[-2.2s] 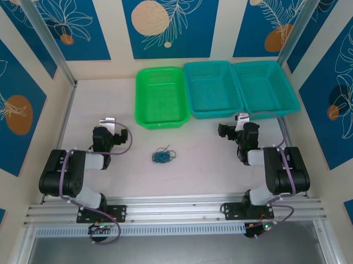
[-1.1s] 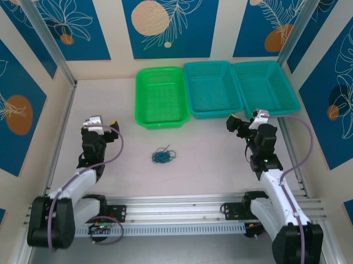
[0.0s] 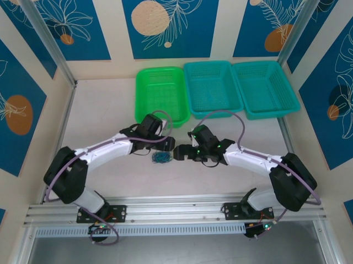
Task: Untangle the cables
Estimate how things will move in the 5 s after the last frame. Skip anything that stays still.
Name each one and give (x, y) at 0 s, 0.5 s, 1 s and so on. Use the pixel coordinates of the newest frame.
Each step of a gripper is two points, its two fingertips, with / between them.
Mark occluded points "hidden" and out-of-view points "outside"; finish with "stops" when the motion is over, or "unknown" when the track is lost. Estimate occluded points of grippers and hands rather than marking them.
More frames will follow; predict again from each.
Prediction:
green cable: (163, 156) (160, 156) (157, 157) (154, 157) (156, 159) (164, 169) (165, 169) (168, 165) (171, 160) stops
green cable: (162, 157) (159, 158) (156, 158) (153, 158) (154, 161) (164, 171) (165, 171) (168, 167) (171, 162) stops
blue cable: (163, 157) (160, 157) (157, 158) (154, 158) (155, 161) (164, 171) (165, 171) (167, 167) (170, 162) stops
blue cable: (162, 157) (159, 158) (156, 158) (153, 158) (154, 161) (163, 171) (164, 171) (167, 167) (170, 162) stops
blue cable: (162, 157) (159, 158) (156, 158) (153, 158) (154, 161) (164, 171) (165, 171) (167, 167) (170, 162) stops
dark purple cable bundle: (163, 156) (160, 157) (157, 157) (154, 158) (155, 160) (164, 170) (165, 170) (167, 166) (170, 161) stops
robot's left gripper: (160, 142)/(172, 144) (161, 145)/(167, 146) (157, 147)/(157, 147) (150, 140)/(153, 139) (148, 152)/(154, 150) (155, 167)/(160, 162) (144, 147)/(155, 145) (157, 151)/(169, 154) (156, 147)/(168, 147) (169, 148)/(176, 149) (171, 148)/(175, 149)
robot's right gripper: (176, 155)/(191, 155) (175, 156)/(191, 156) (157, 160)/(170, 161) (168, 153)/(168, 153) (172, 153)/(181, 155) (167, 161)/(178, 168) (169, 166)/(182, 173) (171, 167)/(172, 168) (176, 159)/(176, 159) stops

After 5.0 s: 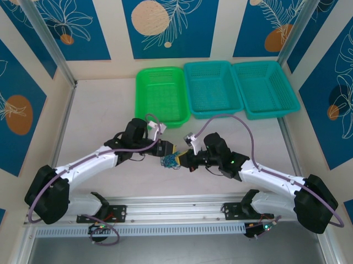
green cable: (171, 158) (173, 153) (174, 148) (173, 152) (177, 158) (176, 160) (174, 163) (168, 157) (158, 144) (160, 101) (201, 85)
green cable: (171, 161) (182, 155) (193, 150) (204, 157) (208, 163) (206, 162) (203, 160) (210, 159) (231, 154) (206, 150) (207, 150)
blue cable: (170, 161) (181, 155) (191, 149) (202, 157) (206, 163) (204, 162) (201, 161) (209, 160) (228, 156) (205, 152) (205, 152)
blue cable: (170, 161) (180, 155) (190, 150) (201, 157) (205, 163) (203, 163) (201, 161) (208, 162) (227, 158) (204, 156) (204, 156)
blue cable: (170, 161) (181, 155) (191, 150) (202, 157) (206, 163) (204, 163) (201, 161) (209, 162) (228, 158) (205, 156) (205, 156)
dark purple cable bundle: (170, 161) (180, 155) (190, 149) (201, 157) (205, 163) (203, 163) (201, 161) (208, 161) (227, 157) (204, 155) (204, 155)
robot's left gripper: (171, 148)/(175, 149) (175, 149)/(175, 149) (149, 139)/(149, 139) (139, 143)/(139, 143) (135, 147)/(135, 147) (151, 141)/(160, 144) (164, 160)/(173, 166) (162, 154)/(162, 154) (138, 148)/(138, 148) (156, 105)/(157, 105) (198, 80)/(199, 80)
robot's right gripper: (176, 158)/(177, 157) (176, 158)/(177, 157) (192, 148)/(193, 148) (210, 155)/(211, 156) (221, 160)/(224, 163) (214, 150)/(222, 153) (200, 152)/(216, 156) (210, 155)/(210, 155) (234, 155)/(234, 156) (208, 153)/(209, 153) (209, 153)/(209, 154)

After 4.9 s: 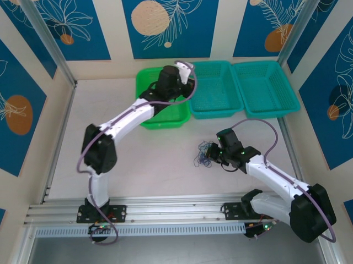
green cable: (199, 85) (212, 86) (216, 86) stops
green cable: (206, 150) (207, 150) (208, 151) (203, 147) (186, 145) (180, 142) (183, 145) (185, 147) (187, 149) (182, 151) (168, 152)
blue cable: (205, 152) (206, 152) (208, 152) (202, 148) (186, 147) (181, 144) (185, 146) (190, 148) (192, 150) (185, 150) (163, 145)
blue cable: (204, 156) (206, 156) (207, 157) (202, 153) (187, 151) (183, 149) (188, 152) (193, 155) (196, 157) (189, 156) (212, 152)
blue cable: (205, 156) (206, 156) (208, 157) (202, 153) (187, 151) (183, 149) (188, 152) (194, 155) (197, 157) (190, 156) (212, 152)
dark purple cable bundle: (204, 155) (206, 155) (207, 156) (202, 152) (187, 150) (183, 149) (188, 152) (193, 154) (196, 156) (189, 156) (213, 150)
robot's left gripper: (194, 81)/(194, 81) (208, 74)/(211, 76) (204, 63)/(214, 72) (172, 76)/(184, 85) (162, 144)/(170, 144) (169, 141)/(172, 138) (169, 135)/(169, 135) (151, 131)/(151, 131) (166, 156)/(175, 152) (172, 147)/(173, 147) (154, 140)/(154, 140)
robot's right gripper: (208, 153)/(209, 153) (210, 154)/(211, 154) (212, 154)/(213, 155) (206, 150)/(207, 150) (189, 149)/(189, 149) (183, 146)/(183, 146) (184, 145)/(184, 145) (209, 154)/(211, 156) (199, 150)/(200, 151) (192, 150)/(192, 150) (219, 149)/(220, 149)

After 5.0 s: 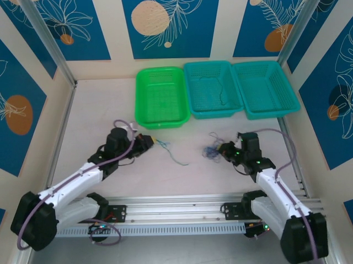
green cable: (168, 152) (164, 152) (170, 157) (171, 159) (169, 157) (166, 156) (174, 142) (184, 127) (193, 115) (202, 104) (207, 97)
blue cable: (163, 145) (161, 145) (170, 152) (181, 155) (193, 156) (204, 157) (212, 149) (216, 141) (210, 140) (205, 140) (185, 125)
blue cable: (212, 152) (212, 163) stops
blue cable: (212, 152) (212, 163) (214, 161) stops
dark purple cable bundle: (213, 150) (212, 162) (214, 160) stops
robot's left gripper: (155, 140)/(155, 140) (151, 143)/(151, 143) (160, 145)/(161, 145) (163, 145)/(163, 146) (154, 148)/(154, 148) (156, 145)/(157, 145) (151, 147)/(152, 147) (172, 102)/(173, 102) (193, 74)/(197, 74) (182, 88)/(196, 90) (151, 121)/(163, 124)
robot's right gripper: (218, 148)/(219, 149) (211, 155)/(223, 162) (179, 155)/(191, 150) (174, 156)/(174, 156) (185, 151)/(185, 151) (205, 144)/(206, 144) (232, 146)/(232, 146) (230, 152)/(231, 152) (226, 155)/(227, 155) (225, 154)/(225, 154) (199, 128)/(200, 128)

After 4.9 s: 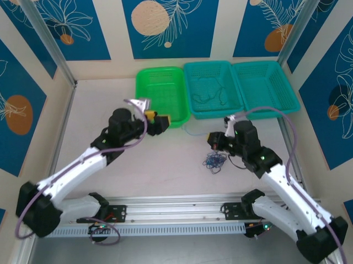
blue cable: (195, 133) (158, 102) (166, 107) stops
blue cable: (213, 161) (213, 161) (213, 161) (213, 161) (213, 162) (212, 161) (210, 160) (206, 158) (193, 151) (181, 139) (171, 119)
blue cable: (215, 161) (215, 161) (215, 161) (215, 161) (215, 161) (214, 161) (212, 160) (214, 160) (227, 161) (232, 161) (224, 160)
dark purple cable bundle: (215, 160) (215, 160) (215, 160) (215, 160) (215, 160) (214, 160) (212, 160) (214, 160) (227, 160) (231, 159) (224, 158)
robot's left gripper: (158, 113)/(170, 117) (136, 137)/(148, 140) (139, 142)/(152, 143) (163, 145)/(175, 148) (192, 155)/(202, 161) (198, 159)/(206, 164) (201, 156)/(205, 157) (200, 154)/(206, 155) (192, 154)/(192, 154) (158, 142)/(158, 142) (161, 109)/(161, 109)
robot's right gripper: (208, 136)/(208, 136) (174, 94)/(174, 94) (170, 88)/(179, 90) (204, 127)/(213, 129) (211, 158)/(223, 163) (214, 161)/(214, 161) (213, 160)/(213, 160) (213, 160)/(213, 160) (221, 159)/(221, 159) (241, 162)/(241, 162) (220, 157)/(220, 157)

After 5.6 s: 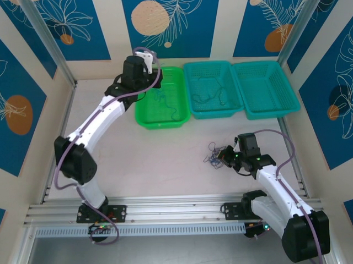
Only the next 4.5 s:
blue cable: (159, 95) (153, 102) stops
blue cable: (216, 158) (213, 157) (206, 149) (201, 145) (200, 144) (198, 144) (190, 145) (183, 144) (183, 149) (182, 147)
dark purple cable bundle: (215, 156) (213, 154) (205, 146) (201, 142) (200, 142) (204, 141) (218, 143) (218, 156) (210, 157) (208, 157)
robot's left gripper: (160, 72)/(160, 72) (154, 91)/(165, 91) (175, 136)/(182, 142) (186, 151)/(190, 153) (191, 145)/(197, 147) (195, 143)/(195, 143) (183, 145)/(183, 145) (178, 146)/(178, 146) (179, 150)/(179, 150) (178, 150)/(178, 150)
robot's right gripper: (219, 157)/(219, 157) (217, 155)/(218, 155) (210, 144)/(210, 144) (206, 140)/(206, 141) (205, 141)/(205, 141) (208, 139)/(208, 140) (230, 140)/(230, 141) (216, 153)/(224, 162) (192, 153)/(206, 154) (192, 144)/(193, 144)

